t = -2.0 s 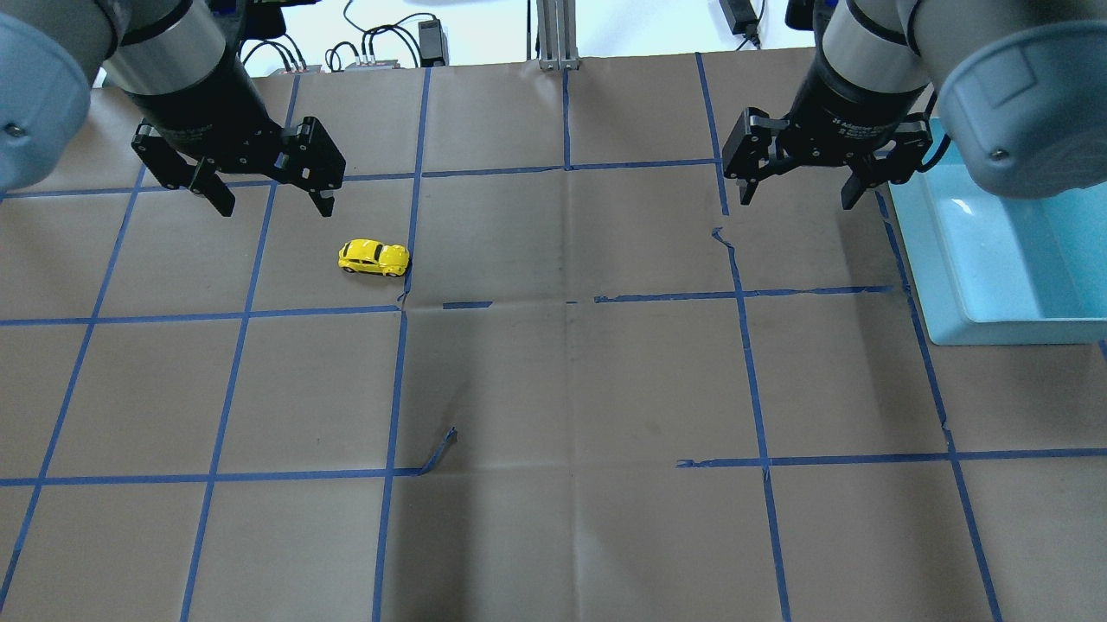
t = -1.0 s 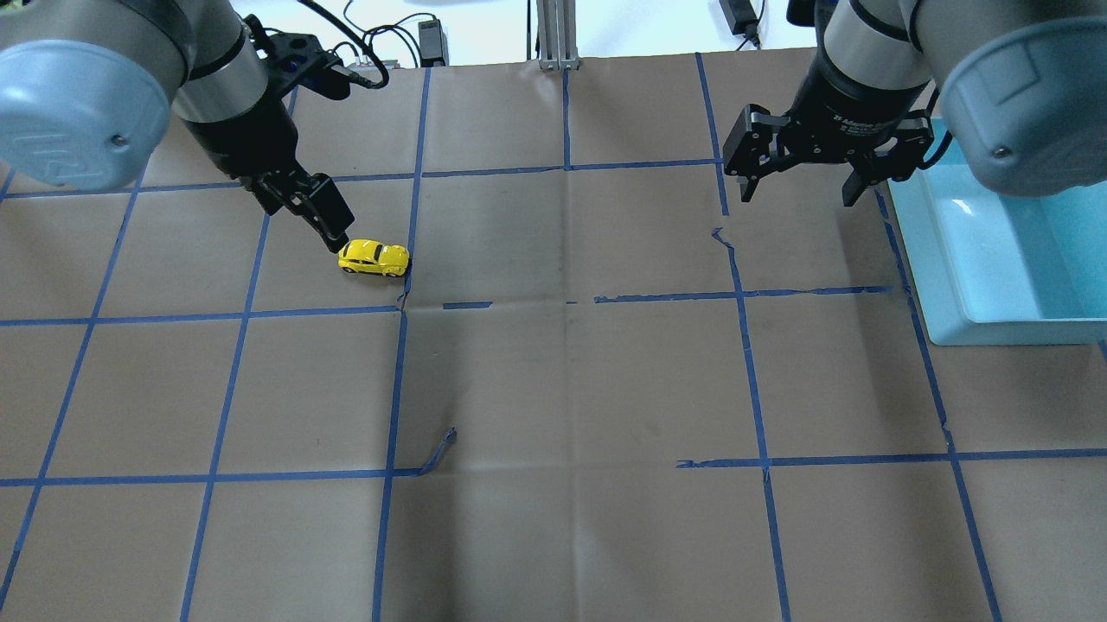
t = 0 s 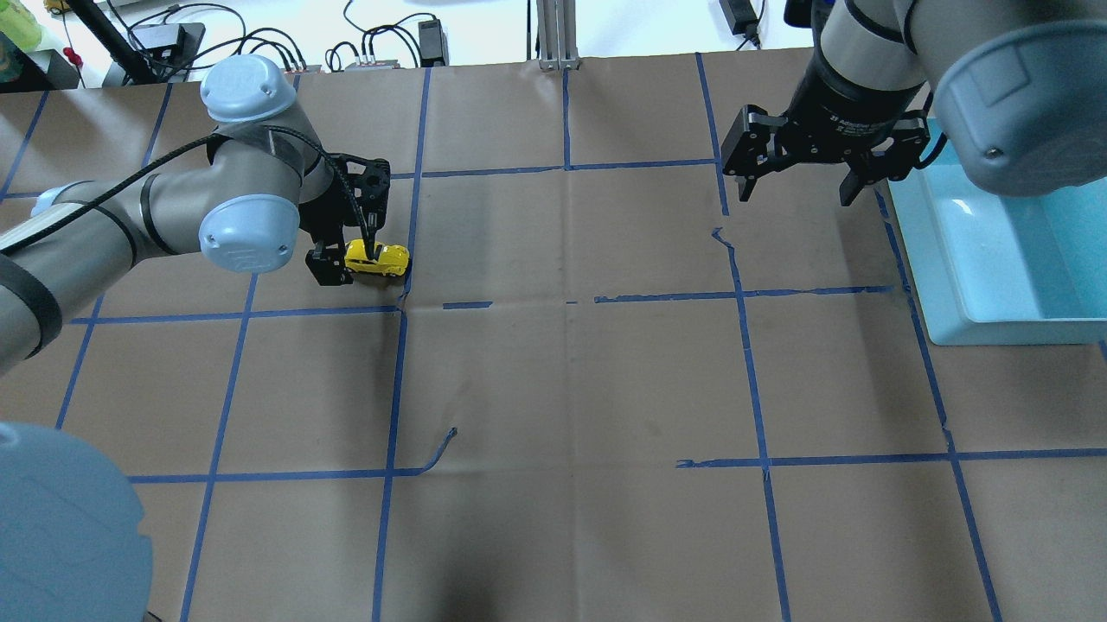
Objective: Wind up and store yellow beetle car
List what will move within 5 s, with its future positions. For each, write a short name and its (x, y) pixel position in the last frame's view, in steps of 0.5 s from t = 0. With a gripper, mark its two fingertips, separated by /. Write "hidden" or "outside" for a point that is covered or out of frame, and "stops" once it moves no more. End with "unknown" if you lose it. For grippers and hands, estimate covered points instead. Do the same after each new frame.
yellow beetle toy car: (374, 257) (374, 257) (374, 257) (374, 255) (374, 251) (374, 251) (376, 252) (377, 252) (374, 252) (358, 254) (349, 256)
robot's left gripper: (353, 227)/(346, 279) (361, 227)/(347, 276) (366, 226)/(355, 270) (368, 235)/(359, 270) (366, 235)/(362, 259) (369, 232)/(367, 256) (369, 236)/(366, 260) (369, 238)/(366, 262) (366, 238)/(364, 262) (349, 243)/(347, 266) (340, 242)/(337, 266)

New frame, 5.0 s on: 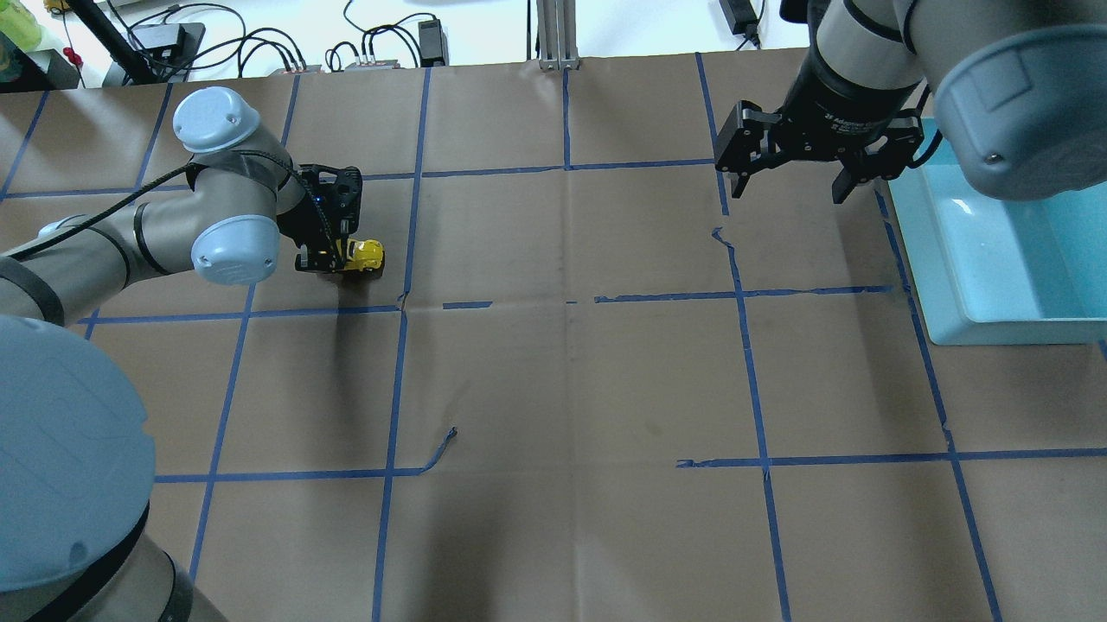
yellow beetle toy car: (349, 256) (341, 256) (334, 256) (326, 256) (321, 256) (317, 257) (339, 257) (511, 250) (683, 242) (765, 237) (820, 232)
robot's left gripper: (340, 242)/(338, 266) (329, 243)/(327, 267) (321, 244)/(318, 268) (317, 243)/(314, 267) (311, 244)/(308, 268) (306, 245)/(303, 269) (305, 224)/(300, 266) (318, 195)/(335, 248) (308, 159)/(370, 189) (292, 153)/(369, 165) (288, 157)/(367, 167)
robot's right gripper: (739, 190)/(831, 196) (738, 189)/(831, 195) (738, 189)/(830, 195) (736, 187)/(828, 193) (735, 185)/(827, 191) (734, 180)/(827, 185) (735, 180)/(828, 185) (742, 189)/(836, 193) (746, 191)/(840, 196) (752, 191)/(844, 197) (774, 183)/(862, 180)

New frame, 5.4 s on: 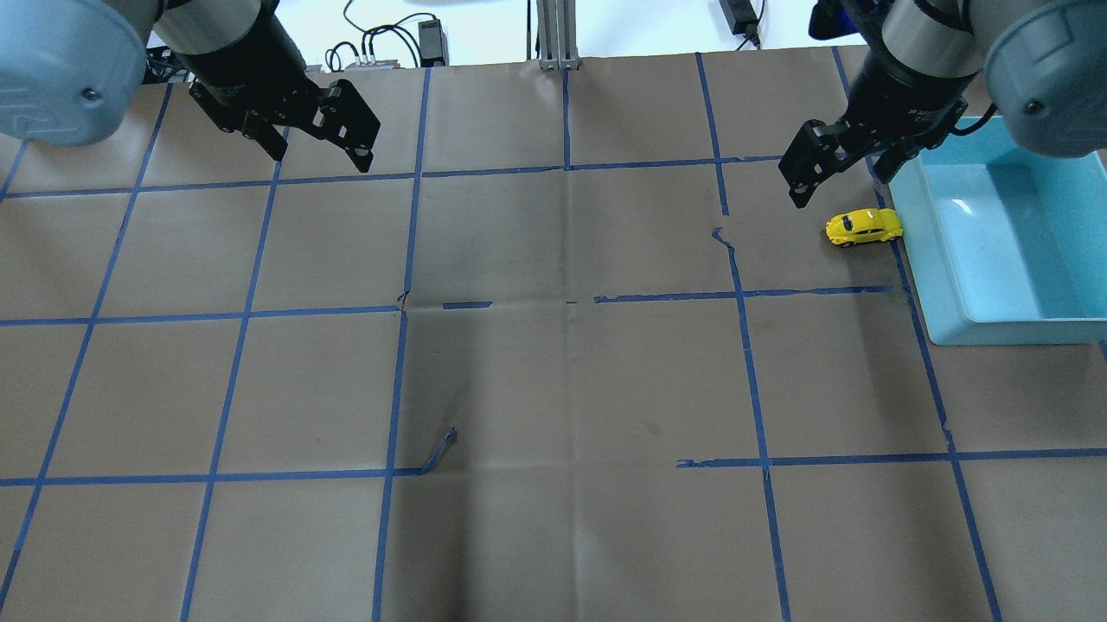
yellow beetle toy car: (863, 228) (863, 228) (863, 228) (863, 228) (863, 228) (863, 228) (863, 228) (863, 228) (863, 228) (864, 226) (863, 197)
robot's left gripper: (286, 154)/(365, 164) (282, 155)/(362, 164) (279, 159)/(361, 165) (277, 162)/(359, 168) (282, 166)/(364, 172) (285, 167)/(366, 173) (289, 168)/(370, 173) (290, 170)/(371, 176) (289, 172)/(369, 178) (288, 174)/(369, 180) (268, 177)/(352, 184)
robot's right gripper: (799, 201)/(875, 178) (825, 223)/(874, 181) (859, 220)/(882, 170) (862, 228)/(864, 173) (859, 240)/(850, 186) (862, 244)/(845, 192) (873, 246)/(852, 195) (874, 244)/(853, 193) (867, 251)/(848, 202) (864, 247)/(853, 212) (858, 211)/(854, 184)

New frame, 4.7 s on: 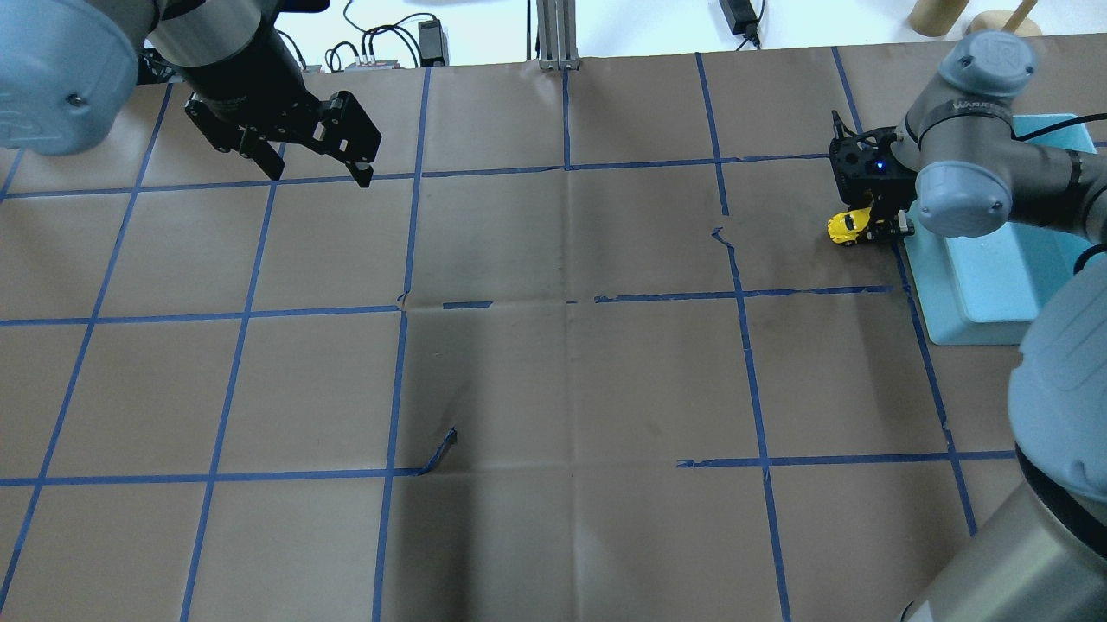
yellow beetle toy car: (865, 225) (862, 181) (921, 164) (1003, 184) (1022, 195) (1032, 203) (1035, 220) (1020, 247) (1008, 263) (1002, 270) (1002, 270)
robot's right gripper: (863, 236)/(856, 211) (856, 194)/(853, 166) (916, 179)/(913, 150) (995, 193)/(998, 165) (1017, 199)/(1030, 176) (1014, 195)/(1038, 180) (1016, 208)/(1050, 205) (1003, 235)/(1036, 235) (993, 246)/(1027, 247) (1002, 212)/(1074, 211) (1010, 161)/(1093, 161)

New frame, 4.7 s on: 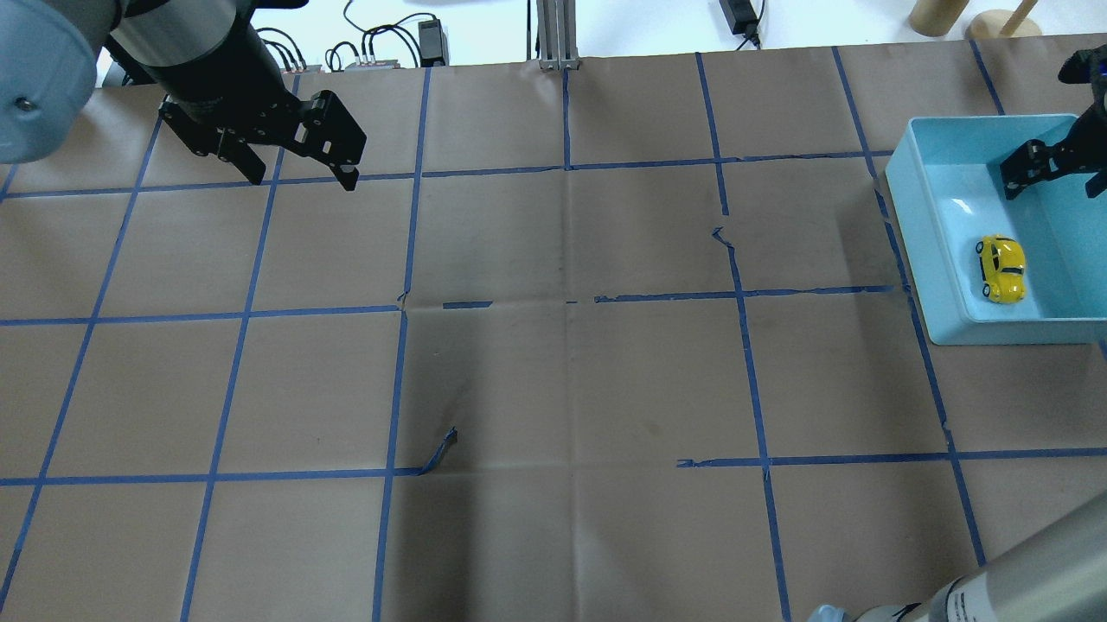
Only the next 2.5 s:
robot's right gripper: (1012, 192)/(1087, 191) (997, 148)/(1084, 149) (874, 162)/(968, 158) (766, 191)/(856, 184) (754, 212)/(845, 208) (762, 216)/(853, 212)

